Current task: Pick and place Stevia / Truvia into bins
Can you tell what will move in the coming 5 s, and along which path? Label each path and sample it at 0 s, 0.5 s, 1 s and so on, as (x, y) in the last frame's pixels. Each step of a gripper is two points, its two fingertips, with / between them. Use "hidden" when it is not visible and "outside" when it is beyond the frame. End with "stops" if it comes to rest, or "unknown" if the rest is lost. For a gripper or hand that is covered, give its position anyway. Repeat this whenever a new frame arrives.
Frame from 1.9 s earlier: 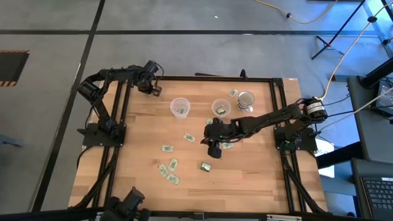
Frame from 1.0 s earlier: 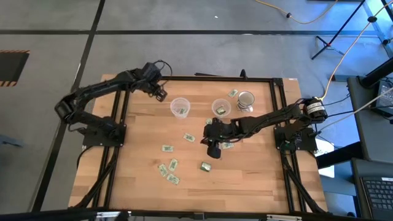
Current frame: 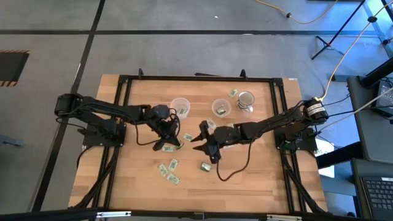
green sweetener packet: (180, 145) (184, 146) (184, 145) hidden hidden hidden hidden (209, 139) hidden hidden hidden
robot's left gripper: (180, 145)/(180, 145) (184, 145)/(184, 145) (184, 145)/(184, 145) (185, 145)/(185, 145) (185, 144)/(185, 144) (187, 136)/(186, 139) (187, 129)/(186, 132) (187, 131)/(186, 135) (185, 136)/(184, 139) (185, 140)/(183, 144) (184, 144)/(182, 148)
robot's right gripper: (193, 148)/(191, 142) (188, 150)/(186, 145) (184, 152)/(181, 147) (183, 148)/(181, 146) (183, 147)/(182, 146) (183, 145)/(183, 144) (195, 140)/(195, 139) (214, 113)/(214, 112) (217, 105)/(217, 105) stops

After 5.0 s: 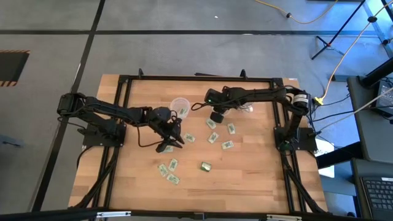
green sweetener packet: (167, 148) (167, 148) (167, 148) (167, 148) (167, 148) hidden hidden hidden (181, 110) hidden hidden
robot's left gripper: (184, 144)/(182, 148) (183, 147)/(181, 150) (185, 137)/(184, 141) (168, 143)/(167, 146) (167, 146)/(166, 149) (166, 147)/(166, 149) (176, 136)/(176, 137) (179, 110)/(180, 110) (178, 108)/(178, 108) (178, 106)/(179, 109) (187, 132)/(186, 135)
robot's right gripper: (217, 107)/(219, 103) (218, 119)/(220, 115) (220, 133)/(221, 128) stops

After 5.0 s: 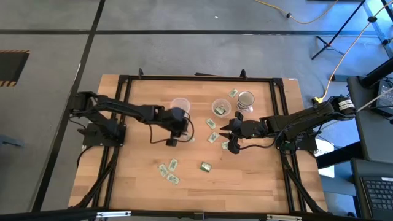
green sweetener packet: (189, 138) (189, 138) (189, 138) (189, 138) (191, 139) (188, 137) (184, 120) (181, 110) stops
robot's left gripper: (187, 132)/(186, 135) (187, 134)/(186, 137) (187, 135)/(186, 137) (187, 135)/(186, 138) (186, 138)/(186, 139) (185, 136)/(185, 136) (181, 108)/(181, 108) (178, 108)/(178, 108) (179, 107)/(179, 109) (180, 145)/(179, 147) (176, 158)/(174, 160)

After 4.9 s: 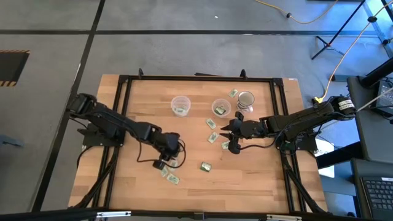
green sweetener packet: (173, 165) (173, 165) (172, 162) hidden (183, 109) stops
green sweetener packet: (163, 170) (163, 170) (163, 170) (163, 170) (163, 170) (163, 170) (163, 170) (163, 170) (163, 170) (164, 171) (167, 161)
robot's left gripper: (176, 157)/(175, 160) (175, 158)/(174, 160) (172, 158)/(172, 158) (179, 134)/(179, 134) (179, 101)/(179, 101) (178, 102)/(178, 102) (183, 112)/(183, 115) (166, 152)/(165, 154) (164, 165)/(163, 167) (164, 165)/(163, 167) (163, 161)/(163, 161)

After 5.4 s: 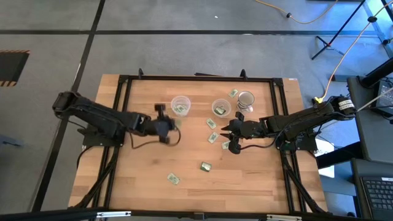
green sweetener packet: (177, 123) (182, 107) (182, 109) hidden (180, 109) stops
green sweetener packet: (173, 179) (173, 179) (173, 179) (173, 179) (173, 179) (173, 179) (173, 179) (173, 175) (175, 163) (177, 150) (179, 134)
robot's left gripper: (174, 120)/(174, 120) (176, 104)/(176, 104) (176, 104)/(177, 105) (179, 106)/(180, 108) (176, 154)/(175, 157) (173, 169)/(171, 172) (173, 173)/(171, 175) (172, 174)/(171, 176) (169, 174)/(169, 174) (172, 169)/(172, 169) (180, 117)/(180, 117)

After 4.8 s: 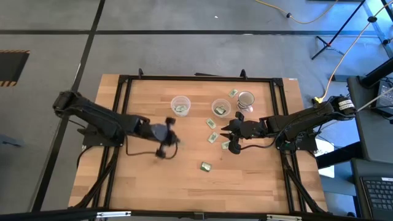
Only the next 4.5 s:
green sweetener packet: (177, 142) (181, 121) (182, 108) stops
green sweetener packet: hidden hidden hidden hidden (231, 128) hidden hidden hidden hidden (202, 141)
robot's left gripper: (180, 141)/(180, 141) (179, 105)/(179, 105) (179, 104)/(180, 105) (180, 102)/(181, 106) (174, 109)/(174, 112) (173, 112)/(173, 115) (173, 112)/(173, 115) (173, 116)/(173, 119) (180, 129)/(179, 134) (194, 131)/(193, 138)
robot's right gripper: (220, 134)/(221, 130) (220, 134)/(221, 130) (220, 134)/(221, 130) (221, 137)/(222, 132) (230, 131)/(231, 127) (230, 131)/(232, 128) (232, 131)/(234, 128) (233, 130)/(233, 130) (210, 132)/(210, 132) (202, 142)/(202, 142)

